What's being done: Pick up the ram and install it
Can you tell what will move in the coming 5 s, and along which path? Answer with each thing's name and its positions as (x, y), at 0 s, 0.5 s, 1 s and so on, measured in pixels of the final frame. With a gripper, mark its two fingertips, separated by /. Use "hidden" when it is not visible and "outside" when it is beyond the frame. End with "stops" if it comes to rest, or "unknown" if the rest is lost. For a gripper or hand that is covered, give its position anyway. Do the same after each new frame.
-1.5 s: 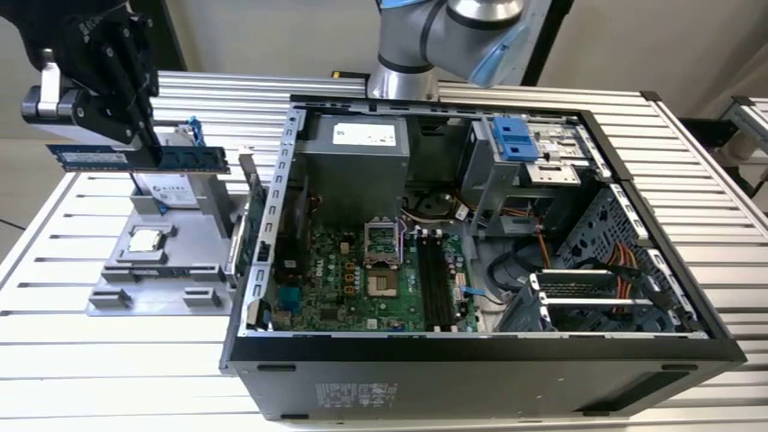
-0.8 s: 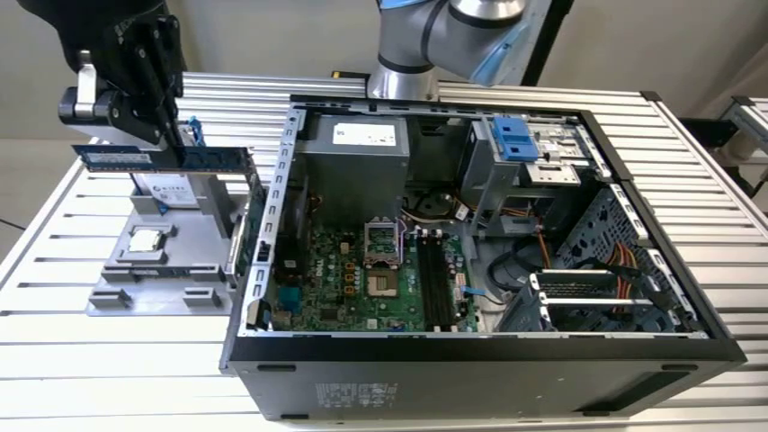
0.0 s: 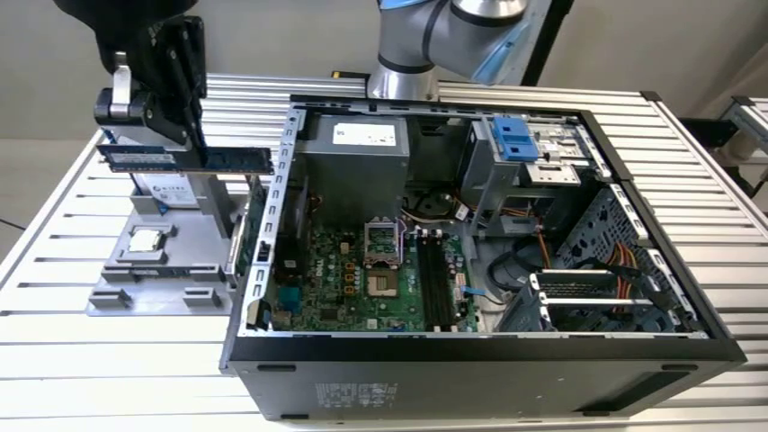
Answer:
RAM stick: (187, 160) (200, 160) (214, 160) (227, 160) (239, 160) (251, 161) (263, 161) (274, 161) (285, 161) (296, 161) (306, 161)
gripper: (194, 161)/(194, 161) (210, 161)/(210, 161) (225, 161)/(225, 161) (237, 161)/(237, 161) (248, 162)/(248, 162) (260, 162)/(260, 162) (271, 162)/(271, 162) (282, 162)/(282, 162) (292, 163)/(292, 163) (302, 163)/(302, 163) (313, 163)/(313, 163)

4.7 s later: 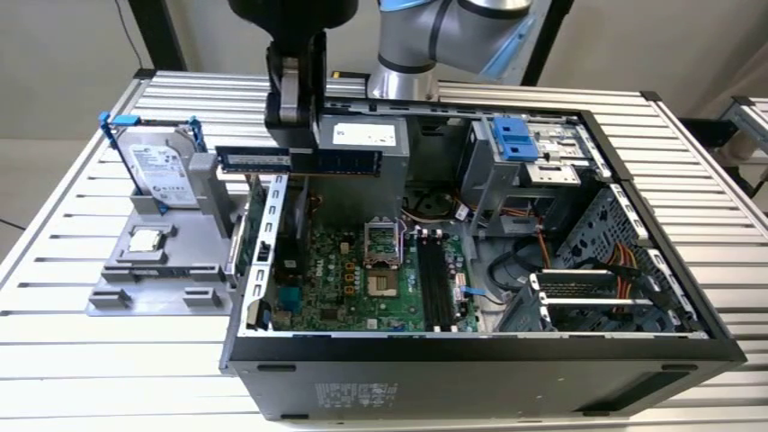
RAM stick: (300, 161) (310, 161) (320, 161) (329, 162) (339, 162) (349, 162) (358, 162) (367, 162) (376, 162) (384, 162) (392, 162)
gripper: (307, 163)/(307, 163) (317, 163)/(317, 163) (327, 163)/(327, 163) (337, 164)/(337, 164) (347, 164)/(347, 164) (356, 164)/(356, 164) (366, 164)/(366, 164) (375, 164)/(375, 164) (382, 165)/(382, 165) (389, 165)/(389, 165) (396, 165)/(396, 165)

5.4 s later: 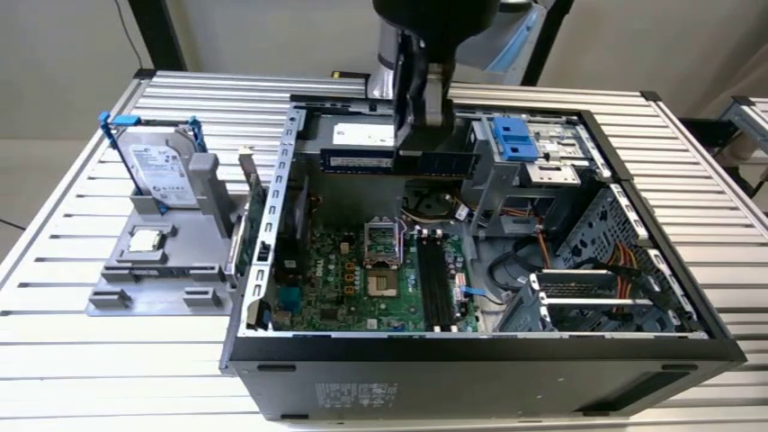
RAM stick: (400, 163) (407, 163) (414, 163) (421, 163) (427, 163) (436, 164) (446, 164) (456, 164) (466, 164) (476, 164) (478, 164)
gripper: (404, 166)/(404, 166) (412, 166)/(412, 166) (420, 166)/(420, 166) (426, 166)/(426, 166) (432, 166)/(432, 166) (440, 166)/(440, 166) (450, 167)/(450, 167) (460, 167)/(460, 167) (469, 167)/(469, 167) (478, 167)/(478, 167) (482, 167)/(482, 167)

